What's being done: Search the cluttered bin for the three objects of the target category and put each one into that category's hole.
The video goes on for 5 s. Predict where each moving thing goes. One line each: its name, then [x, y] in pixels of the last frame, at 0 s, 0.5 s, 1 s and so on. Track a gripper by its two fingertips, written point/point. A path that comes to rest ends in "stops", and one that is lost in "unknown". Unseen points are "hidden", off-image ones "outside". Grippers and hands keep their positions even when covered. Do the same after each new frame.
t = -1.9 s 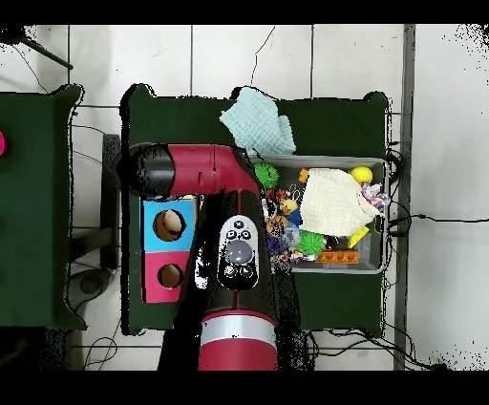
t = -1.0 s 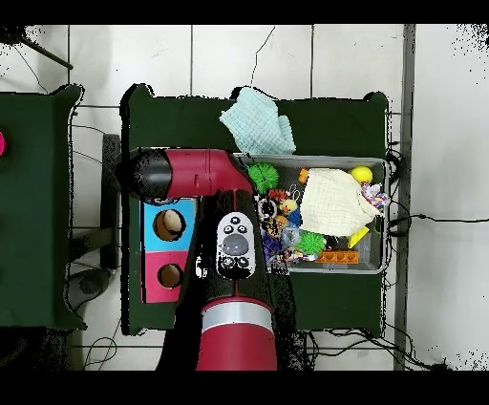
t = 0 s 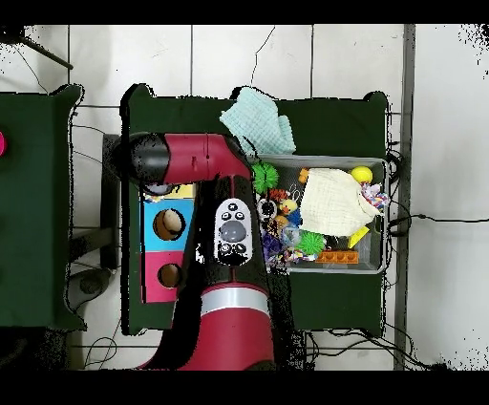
gripper: [178, 169]/[178, 169] [174, 163]/[174, 163] [175, 164]/[175, 164] [175, 165]/[175, 165] [175, 166]/[175, 166] [173, 163]/[173, 163] [173, 154]/[173, 154] [174, 153]/[174, 153] [174, 157]/[174, 157] [176, 165]/[176, 165] [178, 174]/[178, 174]

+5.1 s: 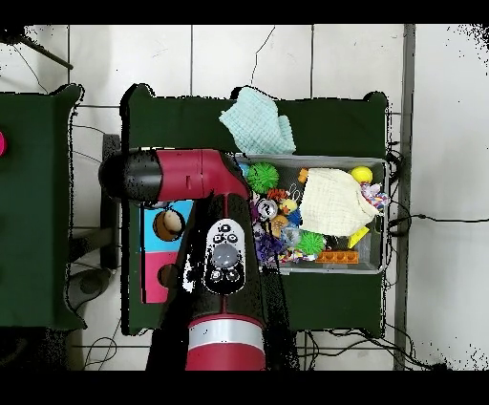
gripper: [178, 175]/[178, 175] [179, 175]/[179, 175] [170, 179]/[170, 179] [167, 180]/[167, 180] [170, 165]/[170, 165] [169, 163]/[169, 163] [170, 163]/[170, 163] [169, 164]/[169, 164] [170, 164]/[170, 164] [170, 162]/[170, 162] [166, 160]/[166, 160]

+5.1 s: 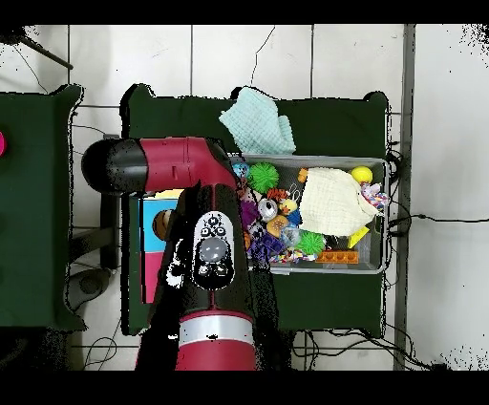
gripper: [166, 160]/[166, 160] [177, 149]/[177, 149] [192, 138]/[192, 138] [196, 136]/[196, 136] [203, 135]/[203, 135] [223, 136]/[223, 136] [231, 135]/[231, 135] [229, 134]/[229, 134] [226, 132]/[226, 132] [233, 129]/[233, 129] [233, 132]/[233, 132]

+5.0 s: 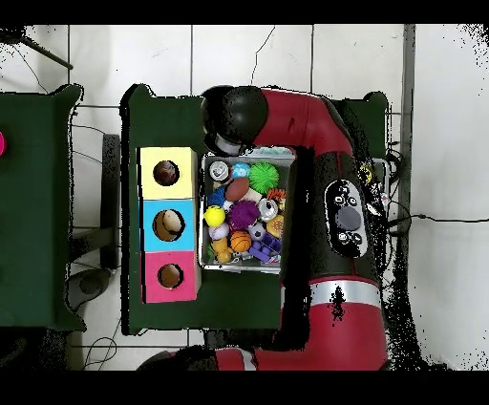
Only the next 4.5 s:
gripper: [234, 132]/[234, 132] [236, 126]/[236, 126] [239, 117]/[239, 117] [240, 118]/[240, 118] [240, 121]/[240, 121] [244, 114]/[244, 114] [249, 109]/[249, 109] [257, 111]/[257, 111] [278, 120]/[278, 120] [292, 137]/[292, 137]

